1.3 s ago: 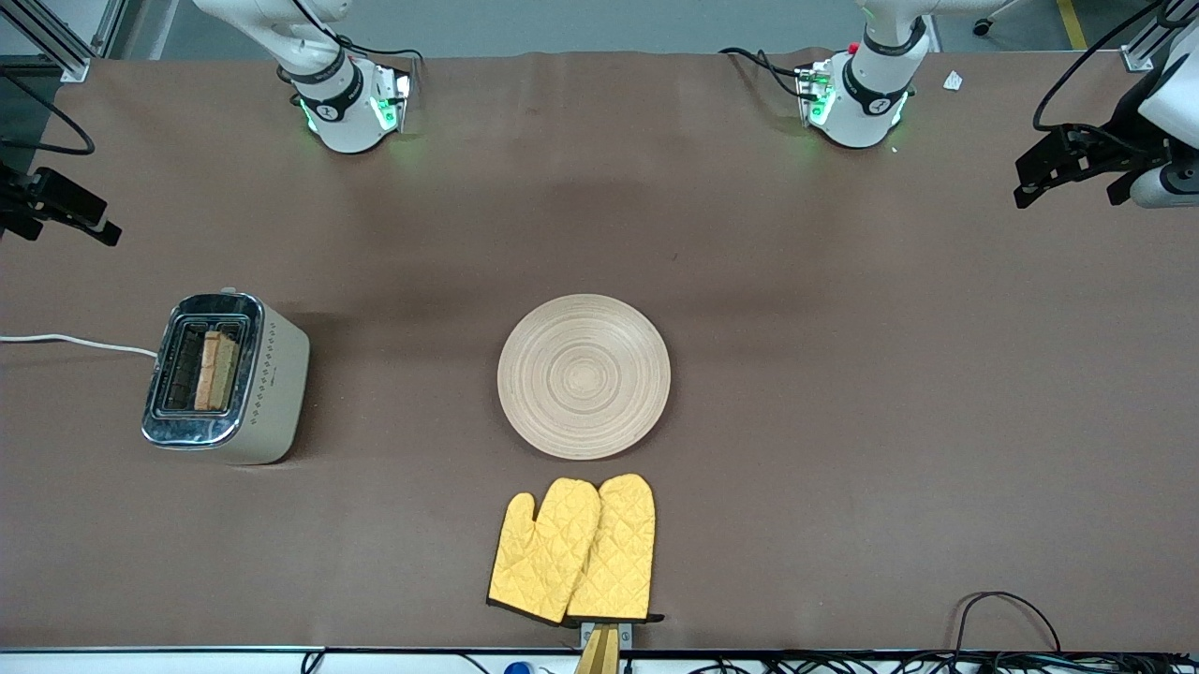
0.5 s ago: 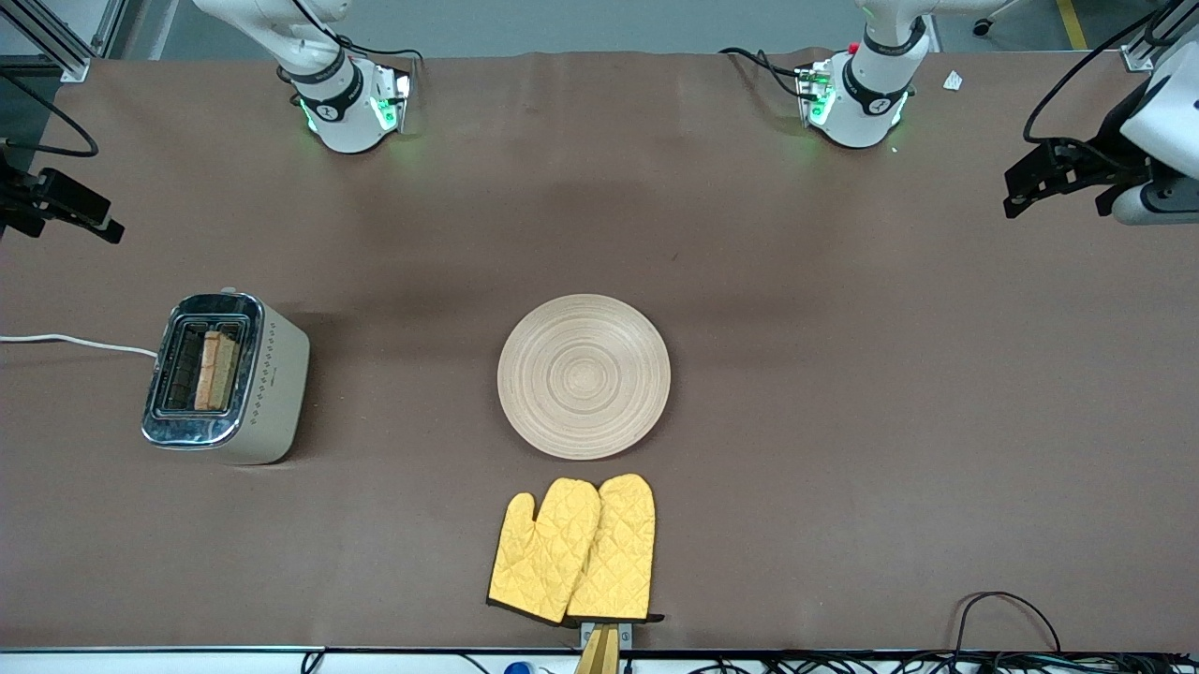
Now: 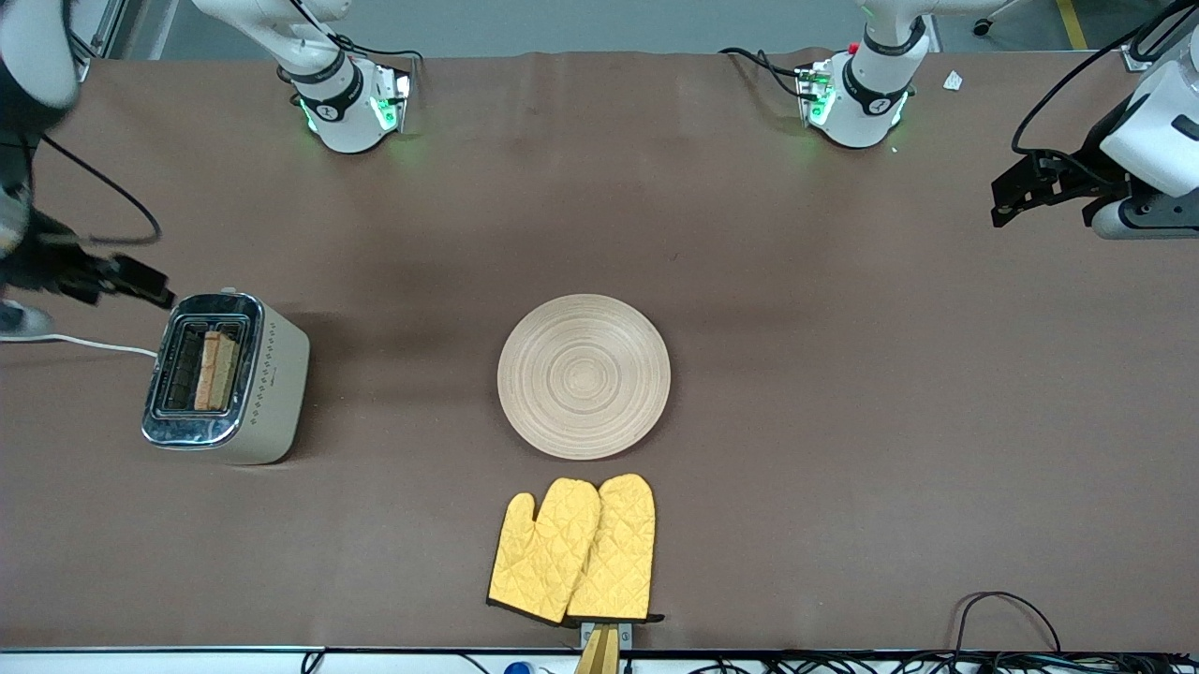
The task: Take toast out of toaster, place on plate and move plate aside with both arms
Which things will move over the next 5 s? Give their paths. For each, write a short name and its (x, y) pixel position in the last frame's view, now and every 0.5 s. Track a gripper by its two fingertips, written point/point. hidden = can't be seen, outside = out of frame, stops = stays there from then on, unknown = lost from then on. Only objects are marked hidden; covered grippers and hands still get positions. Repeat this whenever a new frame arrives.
slice of toast: (217, 371) (217, 371) (217, 371) (215, 370) (240, 351) (387, 347) (528, 363) (574, 376) (563, 386) stops
robot's left gripper: (997, 221)/(1080, 221) (999, 218)/(1083, 218) (1007, 216)/(1091, 216) (1010, 217)/(1095, 215) (1006, 217)/(1090, 216) (942, 256)/(1006, 262) (872, 327)/(917, 328) (803, 374)/(835, 378) (755, 393)/(776, 398) (693, 389)/(704, 396) (665, 388)/(676, 394)
robot's right gripper: (97, 295)/(166, 300) (175, 362)/(234, 367) (194, 367)/(223, 368) (197, 367)/(203, 368) (181, 325)/(186, 325) (357, 327)/(362, 326) (539, 346)/(543, 346) (566, 365)/(575, 366) (454, 405)/(499, 410) (310, 417)/(367, 420) (136, 360)/(207, 362)

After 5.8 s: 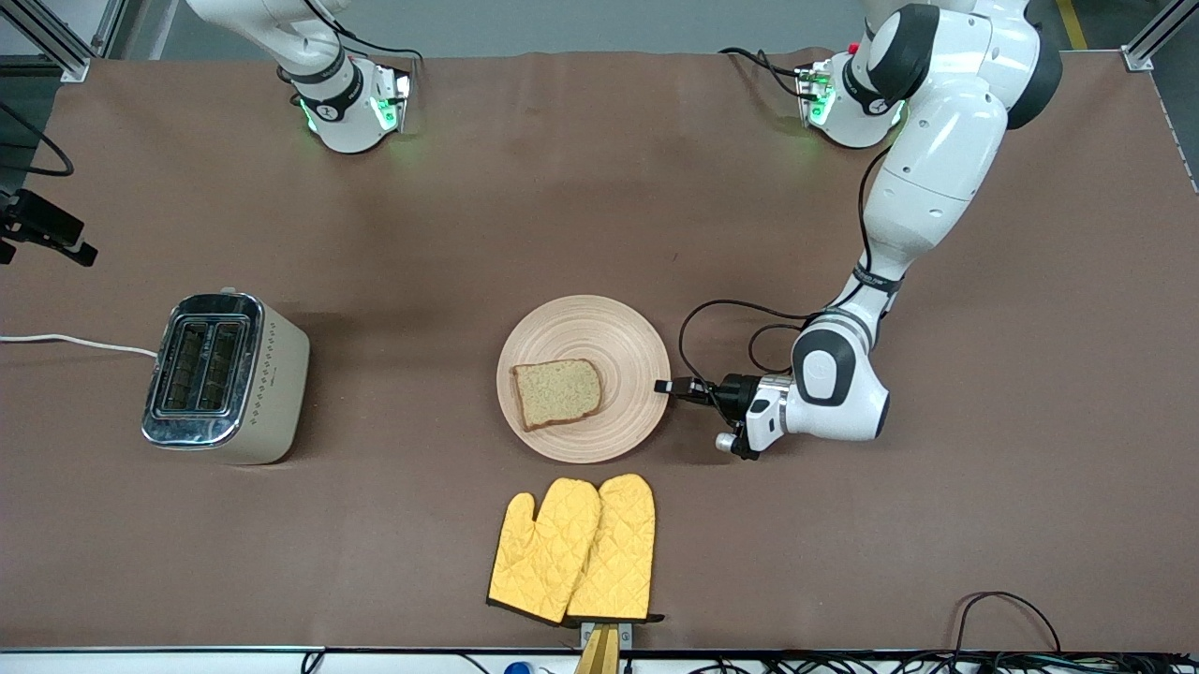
slice of toast: (556, 393) (591, 427) (625, 460) (765, 488) (837, 460) (839, 441) (834, 424) stops
round wooden plate: (583, 378) (619, 410) (655, 442) (793, 464) (865, 437) (866, 421) (860, 405) stops
robot's left gripper: (654, 385)/(657, 387) (662, 398)/(664, 399) (725, 432)/(728, 433) (879, 449)/(881, 450) (948, 422)/(950, 423) (935, 398)/(937, 400) (956, 411)/(967, 421) (945, 444)/(971, 446) (941, 423)/(998, 415) (1015, 331)/(1098, 324) (1040, 231)/(1124, 231)
robot's right gripper: (14, 257)/(90, 259) (45, 246)/(124, 243) (40, 242)/(120, 240) (24, 240)/(107, 236) (25, 234)/(107, 231) (27, 234)/(110, 230) (28, 233)/(111, 230) (29, 234)/(112, 232) (16, 241)/(104, 236) (30, 234)/(113, 232) (29, 234)/(113, 232)

